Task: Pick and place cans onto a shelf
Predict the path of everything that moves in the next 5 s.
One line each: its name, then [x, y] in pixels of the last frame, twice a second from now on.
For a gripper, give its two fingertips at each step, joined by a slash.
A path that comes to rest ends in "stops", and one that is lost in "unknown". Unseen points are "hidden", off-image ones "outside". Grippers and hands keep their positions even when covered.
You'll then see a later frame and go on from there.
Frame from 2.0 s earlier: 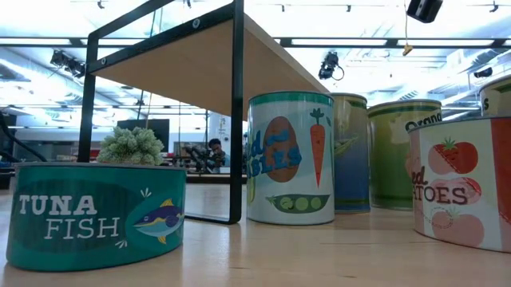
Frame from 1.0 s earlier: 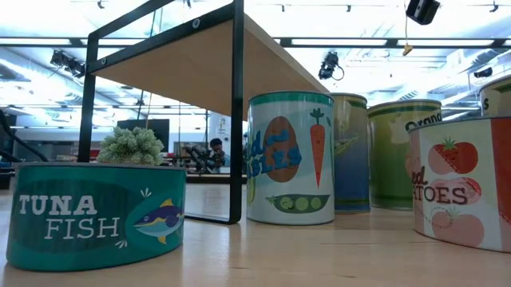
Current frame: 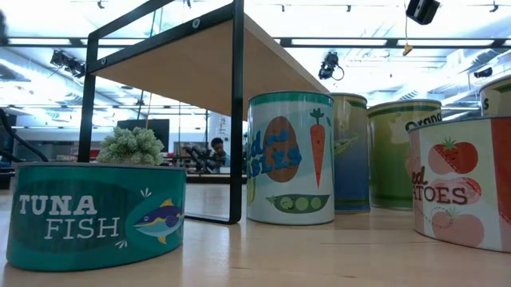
short green can with pink band: hidden [15, 173] [20, 174] [16, 175] [16, 175] [16, 175] [16, 175] [17, 175] [21, 175] [11, 143] [0, 96]
robot's left gripper: outside [7, 195]/outside [4, 193]/outside outside outside outside [70, 118]/[23, 91] [48, 167]/outside [52, 189]/[1, 189] [11, 160]/outside outside

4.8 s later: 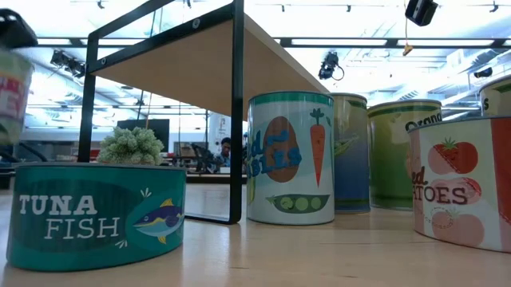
short green can with pink band: [0, 96] hidden hidden hidden hidden hidden hidden hidden [266, 59] stops
robot's left gripper: outside outside outside [253, 59]/[259, 34] [270, 83]/[274, 70] [269, 94]/[268, 83] [264, 88]/[256, 76] [270, 80]/[263, 67] [273, 76]/[267, 58] [305, 31]/outside outside

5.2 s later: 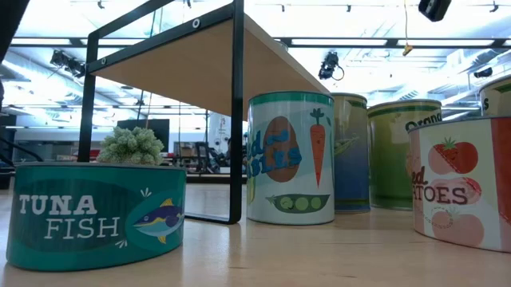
teal and yellow carrots can: hidden hidden hidden hidden hidden hidden hidden hidden [418, 56] [343, 49] [323, 64]
robot's right gripper: outside [419, 9]/[417, 13] outside/[465, 7] outside/[508, 45] outside outside outside outside/[509, 126] [445, 54]/[400, 65] [356, 47]/[330, 54] [339, 64]/[314, 71]

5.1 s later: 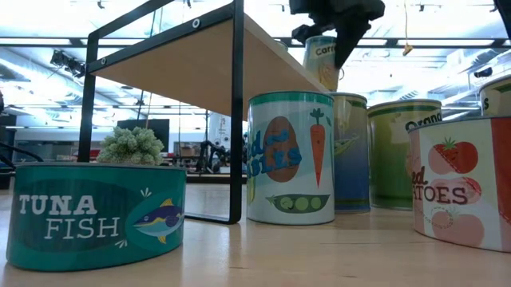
teal and yellow carrots can: [320, 67] [314, 74] [311, 78] hidden hidden hidden hidden hidden hidden hidden hidden
green oranges can: [406, 155] [406, 155] [406, 155] [406, 155] [406, 155] [406, 155] [406, 155] [406, 155] [404, 155] [408, 122] [377, 75]
robot's left gripper: outside outside outside outside outside outside outside [193, 1]/outside stops
robot's right gripper: [338, 68]/[313, 74] [332, 76]/[306, 79] [315, 79]/[300, 76] [294, 80]/[289, 73] [308, 72]/[303, 67] outside/[337, 14] outside/[349, 34] [422, 78]/[363, 103] [437, 133]/[376, 138] [434, 115]/[388, 122] [381, 49]/[356, 60]

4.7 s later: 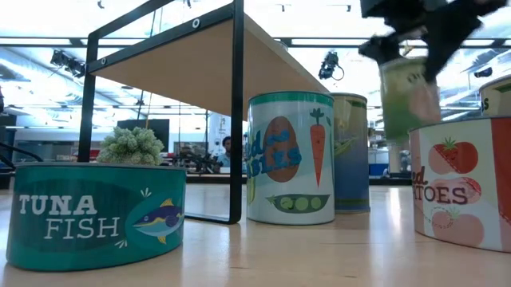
green oranges can: [410, 100] [355, 59] [341, 69] [326, 79] [320, 83] stops
blue and yellow peaches can: [509, 147] [509, 147] [509, 147] [509, 147] [509, 147] [509, 147] [509, 147] [509, 147] [500, 145] [415, 76] [331, 26]
robot's right gripper: [427, 81]/[388, 93] [366, 45]/[344, 55] [336, 69]/[317, 76] [329, 75]/[309, 80] [335, 58]/[315, 60] outside/[350, 17] outside/[427, 15] outside/[463, 85] outside/[481, 143] [448, 52]/[397, 69] [329, 11]/[306, 21]

